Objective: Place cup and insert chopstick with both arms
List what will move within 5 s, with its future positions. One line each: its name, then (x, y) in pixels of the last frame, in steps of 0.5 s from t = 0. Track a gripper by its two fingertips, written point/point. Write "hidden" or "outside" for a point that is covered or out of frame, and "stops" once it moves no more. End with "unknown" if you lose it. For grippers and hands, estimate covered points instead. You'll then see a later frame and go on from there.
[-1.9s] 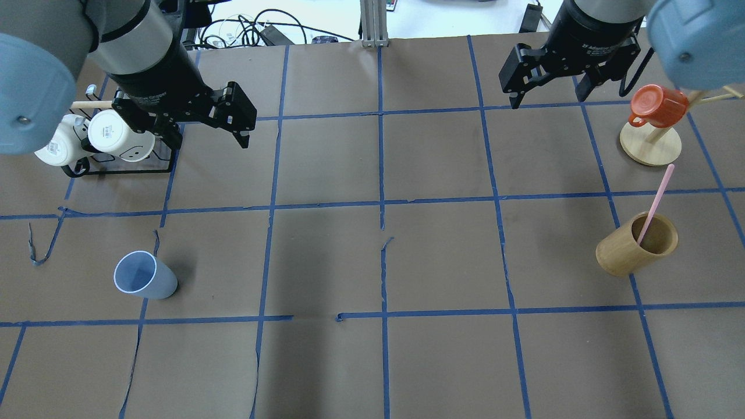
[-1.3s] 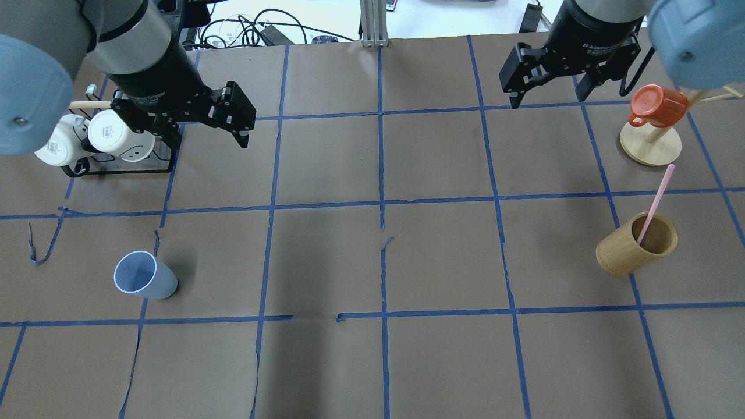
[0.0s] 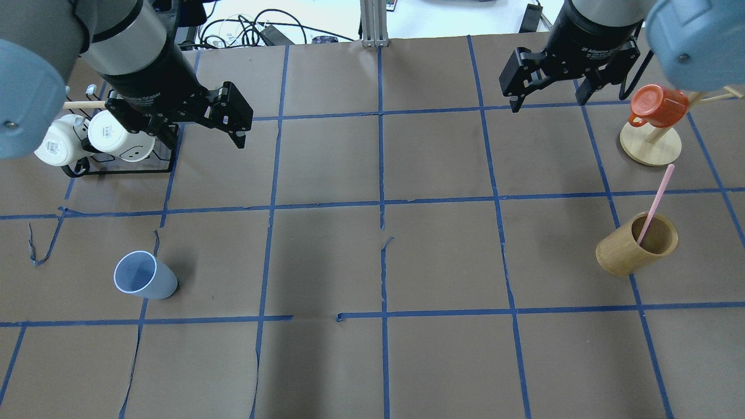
robot's left gripper: (178, 145)/(240, 143) (178, 145)/(240, 143) (177, 145)/(240, 143) (178, 146)/(240, 144) (178, 147)/(240, 145) (173, 166)/(233, 164) (142, 212)/(197, 214) (127, 256)/(176, 258) (135, 278)/(178, 279) (156, 282)/(166, 282) (156, 261)/(159, 261)
robot's right gripper: (516, 106)/(577, 101) (517, 107)/(577, 101) (517, 107)/(578, 101) (542, 114)/(603, 109) (597, 122)/(660, 126) (629, 148)/(689, 157) (635, 172)/(688, 175) (648, 180)/(697, 182) (655, 182)/(682, 184) (655, 182)/(677, 184) (658, 183)/(671, 184)

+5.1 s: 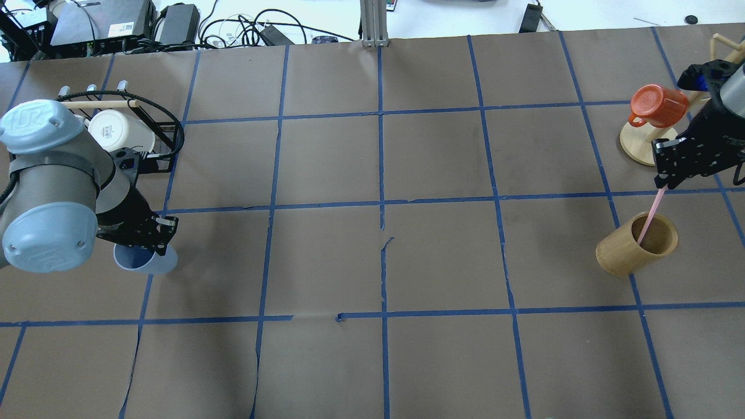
light blue cup: (144, 255) (215, 230) (286, 205) (352, 185) (378, 190) (385, 187) stops
pink chopstick: (653, 211) (663, 207) (673, 203) (682, 196) (677, 176) (630, 165) (552, 155) (474, 145) (421, 141) (397, 136) (390, 138)
robot's left gripper: (162, 250)/(165, 250) (215, 211)/(217, 211) (296, 174)/(298, 174) (370, 180)/(373, 179) (391, 189)/(395, 189) (372, 176)/(404, 174) (331, 156)/(382, 152) (259, 182)/(317, 182) (188, 154)/(247, 158) (177, 140)/(237, 143) (175, 133)/(235, 136)
robot's right gripper: (658, 183)/(669, 184) (660, 181)/(665, 181) (669, 177)/(674, 177) (704, 145)/(711, 145) (699, 118)/(705, 118) (651, 112)/(657, 112) (582, 107)/(588, 107) (485, 99)/(491, 100) (421, 106)/(426, 107) (399, 104)/(404, 105) (396, 108)/(401, 108)

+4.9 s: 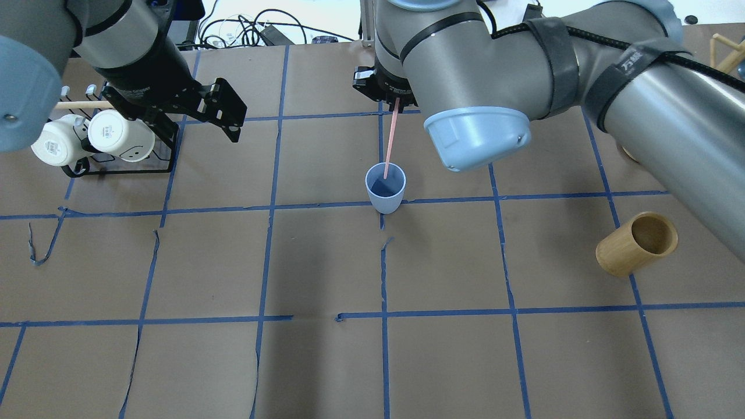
pink chopstick: (391, 135) (389, 145) (390, 155) (391, 161) stops
robot's right gripper: (396, 105)/(401, 106) (394, 113)/(399, 114) (394, 123)/(400, 124) (395, 130)/(401, 131) (393, 127)/(403, 128) (387, 102)/(416, 106) (433, 91)/(466, 92) (487, 116)/(524, 113) (521, 121)/(567, 114) (526, 108)/(572, 102) (518, 95)/(580, 87)

